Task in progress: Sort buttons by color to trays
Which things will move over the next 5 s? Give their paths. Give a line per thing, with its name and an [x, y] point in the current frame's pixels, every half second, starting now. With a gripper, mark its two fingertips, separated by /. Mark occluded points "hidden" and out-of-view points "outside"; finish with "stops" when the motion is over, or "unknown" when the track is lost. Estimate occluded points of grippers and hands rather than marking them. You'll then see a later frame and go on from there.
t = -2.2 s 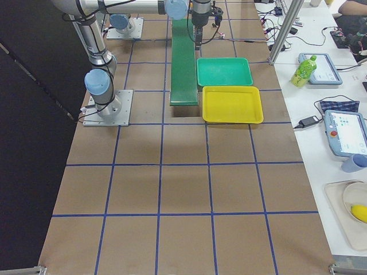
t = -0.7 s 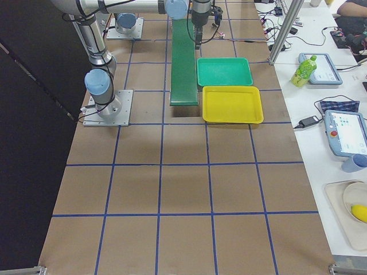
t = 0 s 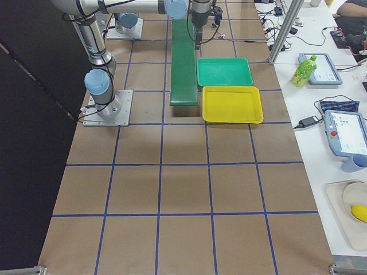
plain orange cylinder: hidden hidden hidden hidden hidden [181, 23] [181, 25] [181, 27] [181, 28] [181, 30] [181, 31]
robot's left gripper: [200, 15]/[200, 20] [200, 13]/[200, 16] [198, 3]/[196, 6] [186, 12]/[182, 14] [183, 19]/[177, 20] [184, 22]/[176, 23] [190, 10]/[179, 14] [187, 2]/[179, 6] [182, 6]/[174, 9] [179, 11]/[171, 14] [179, 12]/[173, 14]

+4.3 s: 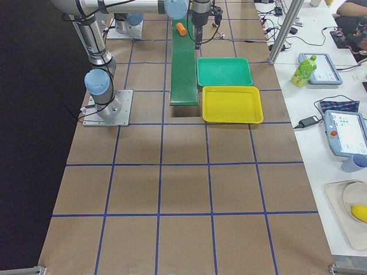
plain orange cylinder: [181, 29] [181, 31] [181, 32] [181, 34] [181, 36] [181, 37] [182, 39] [182, 41] [182, 43] [182, 45] [182, 47]
orange cylinder with white print: hidden hidden hidden hidden hidden [181, 25] [181, 25] [181, 27] [181, 29] [181, 30] [182, 32]
robot's left gripper: [179, 10]/[172, 12] [179, 12]/[172, 15] [183, 10]/[178, 12] [188, 9]/[182, 11] [184, 16]/[178, 17] [185, 17]/[174, 19] [190, 4]/[179, 8] outside [193, 2]/[188, 7] [191, 8]/[187, 13] [191, 10]/[188, 14]

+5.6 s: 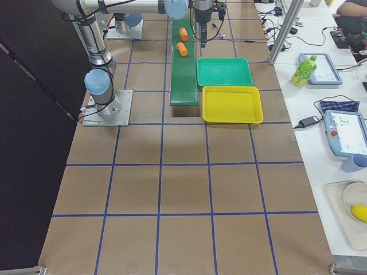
plain orange cylinder: [182, 49] [182, 51] [182, 53] [182, 55] [182, 57] [182, 59] [182, 61] [182, 64] [182, 66] [182, 68] [182, 70]
orange cylinder with white print: [183, 34] [183, 36] [183, 38] [183, 40] [183, 42] [183, 43] [183, 45] [183, 48] [183, 49] [183, 51] [183, 53]
dark push button with green cap: hidden hidden hidden [182, 25] [182, 28] [182, 31] [182, 32] [182, 34] [182, 36] [182, 37] [182, 39]
robot's left gripper: [189, 5]/[187, 8] [189, 6]/[188, 9] [183, 19]/[183, 22] [180, 21]/[181, 26] [190, 5]/[191, 12] outside/[199, 4] [201, 1]/[199, 7] [201, 4]/[199, 10] [201, 7]/[199, 12] [201, 8]/[198, 13] [199, 10]/[198, 14]

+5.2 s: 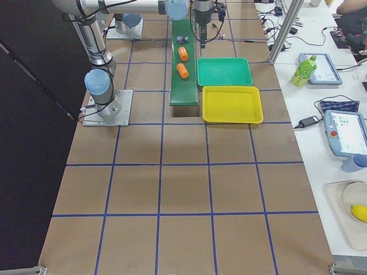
plain orange cylinder: [182, 70] [182, 73] [182, 75] [182, 77] [182, 79] [182, 81] [182, 82] [182, 84] [182, 87] [182, 89] [182, 91]
orange cylinder with white print: [183, 54] [183, 56] [183, 57] [183, 59] [183, 61] [183, 63] [183, 65] [183, 67] [183, 69] [183, 71] [183, 72]
dark push button with green cap: [182, 40] [182, 41] [182, 43] [182, 45] [182, 47] [182, 48] [182, 49] [182, 51] [183, 53] [183, 55] [183, 57]
dark push button with green cap: hidden hidden hidden hidden [184, 27] [184, 29] [184, 30] [184, 31] [184, 33] stops
robot's left gripper: [198, 11]/[197, 13] [196, 6]/[196, 8] [190, 13]/[190, 16] [185, 22]/[186, 24] [185, 20]/[187, 25] [192, 4]/[195, 10] outside outside/[192, 0] outside/[191, 2] outside/[191, 4] [191, 1]/[190, 5]

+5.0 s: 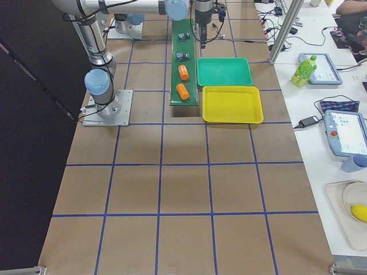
plain orange cylinder: [182, 91] [182, 93] [182, 96] [183, 99] [186, 109] [192, 124] stops
orange cylinder with white print: [183, 72] [183, 75] [183, 77] [183, 79] [183, 81] [183, 83] [183, 85] [183, 87] [183, 89] [183, 91] [183, 94]
dark push button with green cap: [183, 57] [183, 59] [183, 61] [183, 62] [183, 64] [183, 66] [183, 68] [183, 70] [183, 72] [183, 74] [183, 76]
dark push button with green cap: [184, 36] [184, 38] [184, 40] [184, 41] [184, 43] [184, 45] [184, 46] [184, 48] [185, 50] [185, 51] [185, 53]
robot's left gripper: [191, 1]/[190, 6] [190, 4]/[189, 8] [189, 0]/[189, 4] [188, 4]/[189, 8] [183, 15]/[184, 20] [181, 22]/[183, 27] [186, 16]/[188, 22] [195, 5]/[198, 11] outside outside/[204, 4] [203, 3]/[202, 8]
robot's right gripper: [202, 36]/[203, 48] [202, 36]/[203, 48] [202, 36]/[203, 48] [196, 45]/[196, 56] [188, 52]/[190, 62] [184, 52]/[185, 61] [184, 51]/[184, 60] [184, 52]/[184, 61] [182, 54]/[182, 63] [181, 54]/[182, 63] [182, 57]/[182, 67]

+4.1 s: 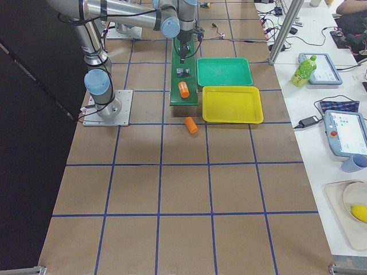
orange cylinder with white print: [183, 89] [183, 92] [183, 94] [183, 96] [182, 104] [179, 115] [177, 124] [173, 123] stops
dark push button with green cap: [183, 72] [183, 74] [183, 76] [183, 79] [189, 78] [197, 75] [207, 73] [218, 80] stops
dark push button with green cap: [185, 50] [185, 52] [185, 53] [185, 55] [185, 57] [185, 60] [185, 61] [185, 63] [185, 65] [185, 67] [185, 69]
robot's left gripper: outside outside/[204, 5] [202, 4]/[201, 8] [200, 5]/[199, 7] [194, 2]/[193, 5] [188, 13]/[188, 15] [182, 23]/[182, 26] [184, 18]/[184, 25] outside/[194, 6] outside outside
robot's right gripper: [182, 54]/[182, 63] [181, 54]/[182, 63] [182, 58]/[183, 68] [182, 71]/[183, 82] [180, 80]/[181, 87] [186, 78]/[187, 83] [209, 70]/[210, 75] [213, 70]/[215, 79] [207, 62]/[211, 73] [191, 56]/[194, 67] [179, 61]/[182, 72]

